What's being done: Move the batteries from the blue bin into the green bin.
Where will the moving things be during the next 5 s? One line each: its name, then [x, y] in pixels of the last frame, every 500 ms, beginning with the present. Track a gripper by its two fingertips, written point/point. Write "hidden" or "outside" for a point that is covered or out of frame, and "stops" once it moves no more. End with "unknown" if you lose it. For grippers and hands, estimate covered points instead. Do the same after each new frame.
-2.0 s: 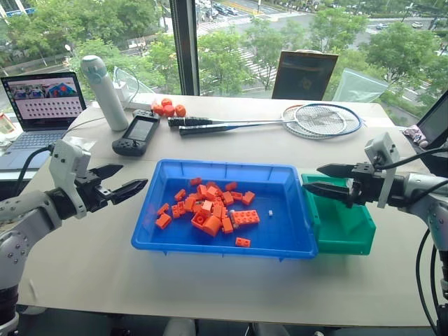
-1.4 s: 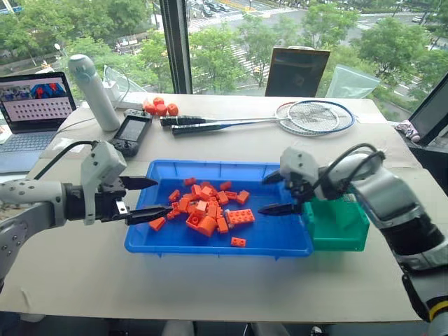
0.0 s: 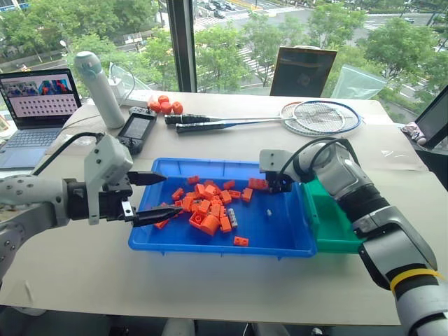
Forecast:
grey battery: [232, 218] [232, 215] [232, 215] [268, 195] [326, 158] [327, 199] [322, 208] [322, 208] [322, 208] hidden [318, 207]
rounded orange block: [209, 224] [210, 223] [210, 223] [210, 223] [210, 223] [209, 223] [209, 223] [208, 221] [207, 220] [209, 211] [247, 187]
small orange brick: [204, 207] [204, 207] [204, 207] [204, 207] [204, 207] [202, 207] [202, 207] [199, 207] [196, 207] [192, 209] [192, 209]
left gripper: [167, 178]/[183, 209] [163, 182]/[179, 213] [162, 186]/[178, 218] [171, 179]/[186, 213] [186, 168]/[199, 204] [165, 171]/[181, 202] [127, 178]/[148, 202] [122, 180]/[145, 203] [117, 181]/[142, 204] [122, 183]/[146, 205] [131, 177]/[153, 200]
right gripper: [265, 181]/[268, 189] [233, 200]/[240, 225] [227, 204]/[233, 229] [265, 184]/[265, 206] [326, 148]/[318, 169] [311, 176]/[309, 200] [255, 157]/[260, 189] [230, 179]/[231, 209] [206, 201]/[202, 229] [214, 201]/[215, 217] [245, 175]/[246, 192]

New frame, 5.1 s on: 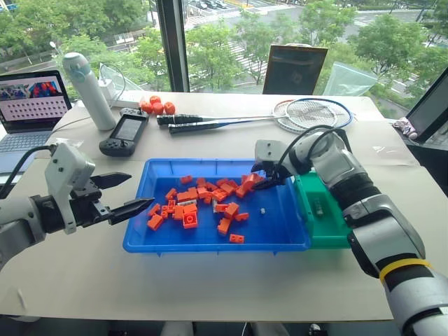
grey battery: [216, 204] [216, 204] [216, 204] [216, 204] [216, 204] [216, 204] [216, 204] [220, 205] [268, 179] [311, 180] [316, 198]
rounded orange block: [255, 182] [272, 207] stops
left gripper: [132, 176]/[155, 199] [137, 181]/[158, 204] [136, 173]/[156, 198] [135, 171]/[156, 196] [139, 172]/[159, 196] [141, 172]/[161, 197] [139, 172]/[159, 197] [140, 173]/[160, 197] [150, 165]/[168, 190] [162, 158]/[177, 184] [149, 160]/[166, 184]
right gripper: [251, 170]/[253, 188] [212, 180]/[215, 210] [216, 182]/[218, 208] [223, 187]/[225, 206] [242, 184]/[244, 202] [228, 185]/[227, 209] [215, 191]/[211, 214] [221, 194]/[216, 214] [270, 170]/[264, 189] [312, 170]/[307, 190] [287, 166]/[287, 191]

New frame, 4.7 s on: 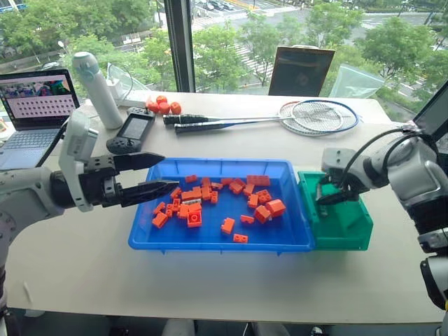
grey battery: [318, 192] [314, 203] [312, 207] [312, 207] [312, 207] hidden hidden hidden hidden hidden hidden
grey battery: [189, 202] [189, 202] [189, 203] [188, 204] [187, 206] [211, 204] [229, 201] [218, 204] [212, 207] [213, 207] [215, 206]
square orange brick: [195, 219] [192, 220] [194, 224] [201, 230] [208, 237] stops
small orange brick: [228, 225] [225, 226] [224, 226] [224, 226] [224, 226] [224, 226] [224, 226] [226, 226] [229, 231] [232, 234] [232, 234]
small orange brick: [195, 208] [192, 208] [191, 209] [191, 210] [191, 211] [218, 208] [237, 205] [225, 208] [218, 212] [220, 212] [226, 217]
left gripper: [165, 158]/[180, 183] [138, 162]/[157, 185] [123, 167]/[146, 191] [118, 174]/[142, 198] [113, 181]/[139, 205] [121, 179]/[145, 202] [128, 177]/[151, 201] [131, 175]/[153, 200] [133, 177]/[155, 202] stops
right gripper: [319, 182]/[316, 202] [266, 155]/[267, 184] [232, 155]/[233, 187] [210, 175]/[208, 203] [189, 195]/[183, 219] [214, 196]/[212, 214] [231, 195]/[231, 212] [221, 199]/[220, 215] [216, 192]/[217, 215] [209, 191]/[208, 217] [207, 197]/[204, 213]

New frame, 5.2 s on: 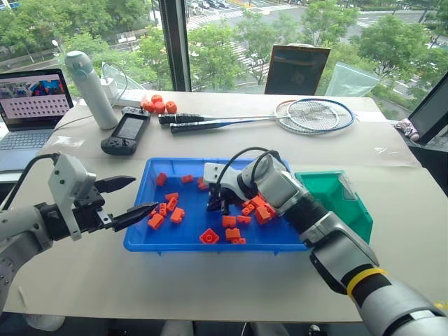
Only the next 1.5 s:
grey battery: [216, 205] [286, 153] [328, 179] [345, 230]
left gripper: [137, 178]/[158, 203] [160, 155]/[180, 182] [172, 147]/[190, 175] [176, 152]/[193, 179]
right gripper: [209, 200]/[206, 209] [277, 151]/[272, 158] [317, 159]/[310, 172] [328, 181]/[318, 204]

